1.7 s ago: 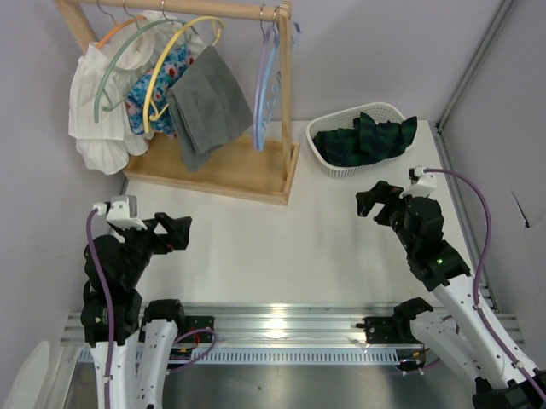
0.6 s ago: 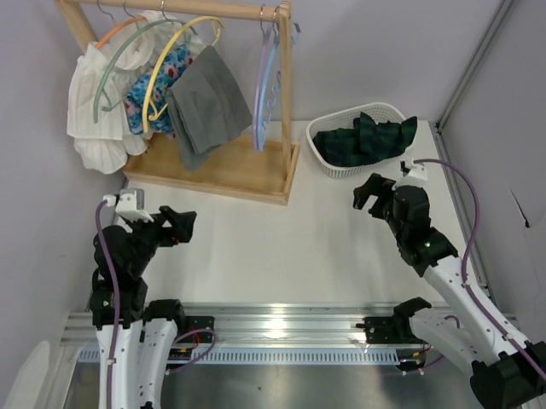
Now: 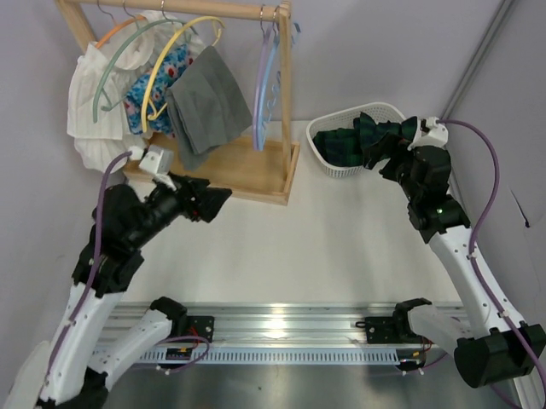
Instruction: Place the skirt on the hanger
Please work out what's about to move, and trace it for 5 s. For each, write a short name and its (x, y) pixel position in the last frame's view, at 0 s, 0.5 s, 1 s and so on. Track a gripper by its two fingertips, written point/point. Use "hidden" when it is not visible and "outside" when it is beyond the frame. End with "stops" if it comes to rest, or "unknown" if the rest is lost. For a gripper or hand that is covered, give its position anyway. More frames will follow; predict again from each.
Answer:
purple hanger: (263, 82) (263, 82) (262, 82) (260, 80) (258, 79) (252, 77) (236, 74) (227, 74) stops
robot's left gripper: (210, 180)/(230, 188) (216, 105)/(238, 107) (237, 95)/(256, 96) (239, 97)/(262, 99) (244, 97)/(269, 100) (244, 92)/(250, 92) (226, 86)/(229, 86) (202, 82)/(234, 84) (152, 96)/(193, 104) (229, 190)/(253, 204) (219, 215)/(244, 224)
robot's right gripper: (366, 148)/(394, 157) (372, 156)/(400, 165) (377, 169)/(405, 179) (380, 170)/(409, 180) (380, 171)/(409, 182) (381, 172)/(409, 183) (382, 174)/(410, 184) (383, 174)/(411, 187) (392, 143)/(415, 159) (366, 122)/(388, 133) (349, 136)/(373, 142)

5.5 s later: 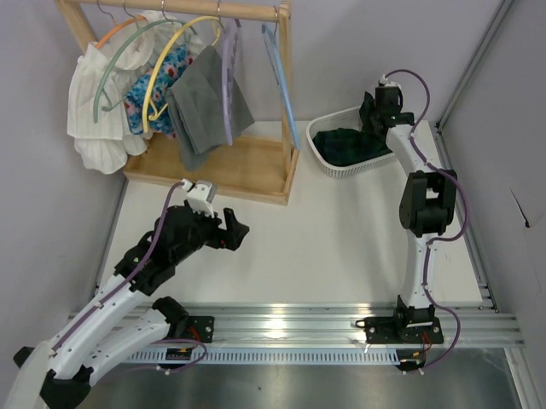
dark green plaid skirt: (363, 136) (378, 114) (371, 170) (365, 216) (365, 216) (365, 216) (365, 215) (369, 216) (372, 218) (375, 222) (352, 227)
purple hanger: (229, 75) (227, 74) (226, 73) (224, 72) (220, 71) stops
light blue hanger: (281, 79) (278, 80) (275, 79) (272, 78) stops
white perforated basket: (359, 139) (359, 139) (361, 143) (362, 147) (362, 147) (362, 147) (362, 147) (362, 147) (362, 147) (362, 147) (357, 150)
robot's left gripper: (222, 221)/(248, 228) (234, 222)/(257, 230) (241, 223)/(263, 233) (254, 227)/(275, 237) (286, 239)/(306, 247) (295, 241)/(315, 244) (292, 245)/(311, 248) (310, 237)/(329, 240) (324, 230)/(343, 231) (334, 230)/(334, 230) (324, 184)/(324, 184)
robot's right gripper: (368, 128)/(368, 128) (389, 71)/(389, 71) (391, 134)/(391, 134) (353, 194)/(383, 200) (346, 209)/(375, 215) (328, 236)/(358, 237) (349, 229)/(349, 229) (412, 224)/(412, 224) (405, 221)/(431, 240) (381, 214)/(407, 229) (375, 196)/(403, 211)

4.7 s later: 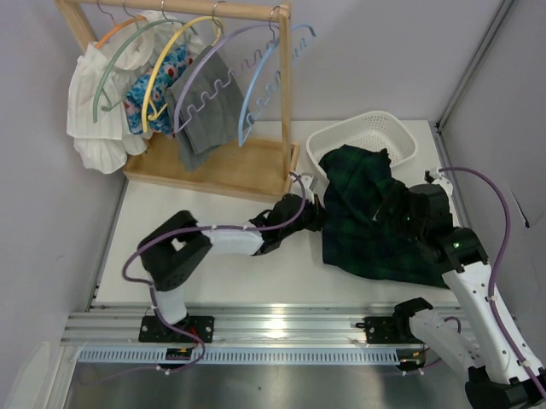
dark green plaid skirt: (377, 224) (327, 229) (325, 241) (327, 248) (327, 248) (327, 248) (328, 248) (333, 249) (331, 250) (308, 236) (297, 232)
white perforated basket: (362, 147) (353, 154) stops
robot's left gripper: (330, 215)/(330, 215) (317, 186)/(317, 186) (338, 247)/(338, 247) (326, 248)/(343, 275) (252, 244)/(278, 252) (243, 258)/(270, 259) (253, 251)/(280, 254) (286, 241)/(308, 246) (288, 244)/(288, 244) (228, 194)/(228, 194) (231, 229)/(231, 229)
robot's right gripper: (375, 210)/(402, 224) (374, 179)/(401, 193) (367, 185)/(395, 198) (360, 201)/(389, 213) (310, 213)/(340, 208) (306, 217)/(325, 209) (336, 211)/(336, 211) (374, 216)/(374, 216) (370, 218)/(370, 218) (360, 212)/(360, 212) (350, 226)/(362, 227)

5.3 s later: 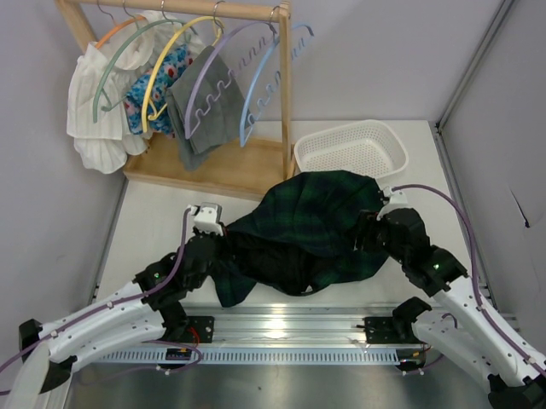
dark green plaid skirt: (300, 237) (303, 237) (302, 237) (303, 236) (305, 236) (307, 238) (305, 235) (305, 238) (307, 242) stops
robot's left gripper: (233, 230)/(233, 230) (231, 234)/(231, 234) (224, 234)/(224, 234) (222, 237)/(222, 237) (229, 231)/(229, 231) (231, 224)/(231, 224) (253, 197)/(253, 197) (230, 225)/(247, 226) (208, 255)/(234, 247) (216, 272)/(241, 263) (230, 272)/(253, 270)
robot's right gripper: (345, 233)/(362, 232) (322, 261)/(347, 249) (322, 254)/(348, 242) (337, 225)/(337, 225) (340, 215)/(340, 215) (340, 213)/(340, 213) (330, 204)/(330, 204) (338, 212)/(338, 212) (332, 212)/(332, 212) (337, 207)/(337, 207) (341, 214)/(341, 214)

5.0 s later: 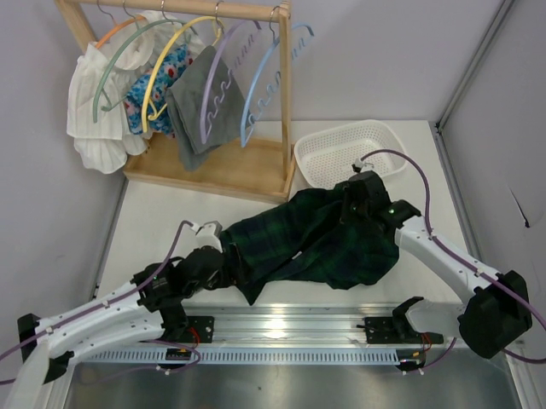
dark green plaid skirt: (311, 242) (311, 240) (311, 240) (311, 240) (311, 240) (306, 232) (313, 241) (318, 249) stops
robot's left gripper: (230, 272)/(253, 270) (237, 276)/(260, 281) (243, 282)/(269, 290) (239, 287)/(262, 296) (235, 248)/(235, 248) (232, 199)/(232, 199) (229, 228)/(229, 228) (245, 261)/(247, 261) (258, 220)/(281, 236) (280, 229)/(295, 251) (305, 234)/(320, 252)
robot's right gripper: (342, 214)/(342, 214) (353, 224)/(353, 224) (352, 225)/(352, 225) (352, 225)/(352, 225) (352, 228)/(352, 228) (354, 197)/(354, 197) (366, 196)/(366, 196) (356, 245)/(356, 245) (341, 225)/(341, 225) (349, 222)/(349, 222) (350, 225)/(350, 225)

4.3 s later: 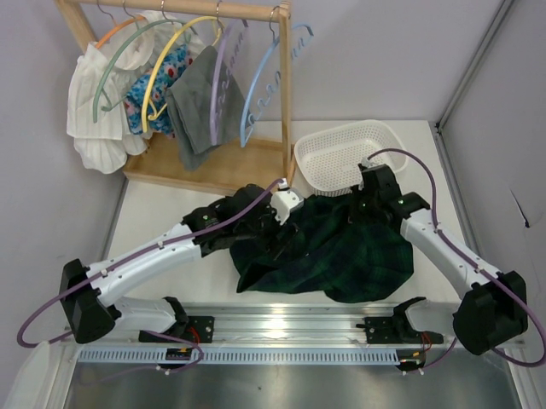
dark green plaid skirt: (322, 248) (322, 248) (321, 248) (321, 248) (322, 248) (317, 248) (317, 248) (314, 247) (311, 245) (305, 244) (286, 252)
robot's left gripper: (274, 226)/(291, 247) (298, 230)/(313, 251) (306, 236)/(321, 250) (297, 244)/(308, 253) (293, 222)/(293, 222) (291, 216)/(291, 216) (284, 213)/(284, 213) (279, 209)/(279, 209) (270, 204)/(270, 204) (270, 173)/(270, 173) (268, 221)/(268, 221)
robot's right gripper: (345, 219)/(345, 219) (350, 225)/(350, 225) (351, 225)/(351, 225) (351, 226)/(351, 226) (340, 225)/(354, 229) (300, 253)/(323, 258) (289, 267)/(314, 273) (281, 264)/(301, 269) (315, 254)/(315, 254) (386, 199)/(386, 199) (364, 248)/(371, 251)

